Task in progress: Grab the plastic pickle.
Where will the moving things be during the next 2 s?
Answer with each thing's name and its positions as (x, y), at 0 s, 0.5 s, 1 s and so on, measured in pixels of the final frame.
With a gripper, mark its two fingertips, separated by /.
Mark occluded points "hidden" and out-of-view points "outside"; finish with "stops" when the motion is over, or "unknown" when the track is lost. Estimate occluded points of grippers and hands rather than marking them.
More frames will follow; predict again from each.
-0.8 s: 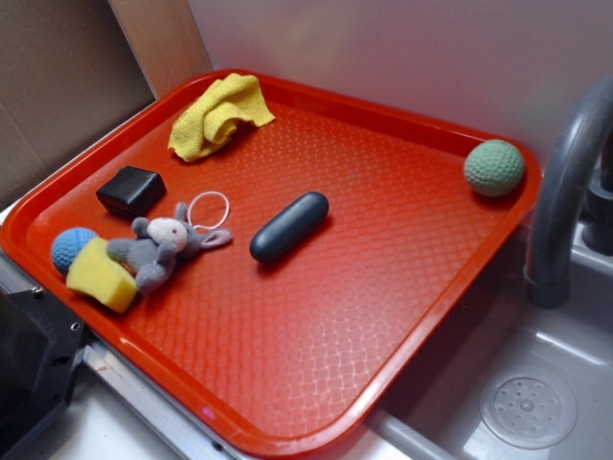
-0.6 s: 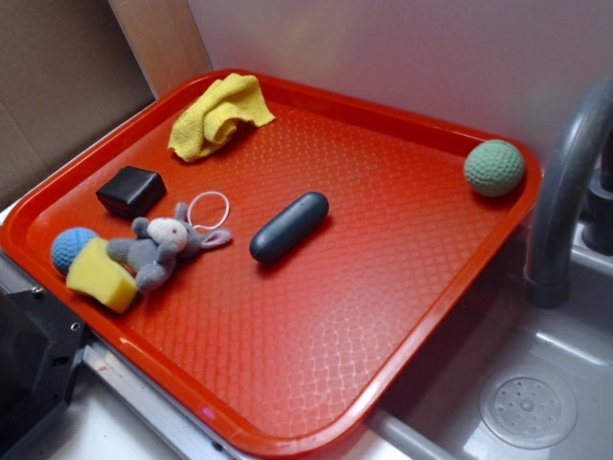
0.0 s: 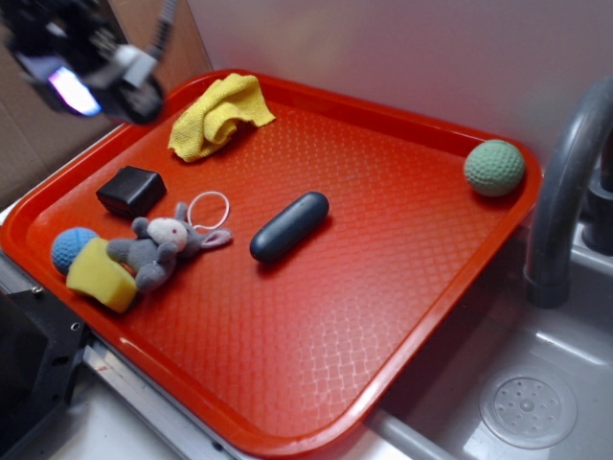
dark green plastic pickle: (289, 226) (289, 226) (289, 226) (237, 194) (185, 161)
robot's right gripper: (94, 92)/(145, 93) (137, 141)/(199, 144) (227, 176)/(279, 190) (278, 214)/(320, 230) (228, 176)/(261, 188)

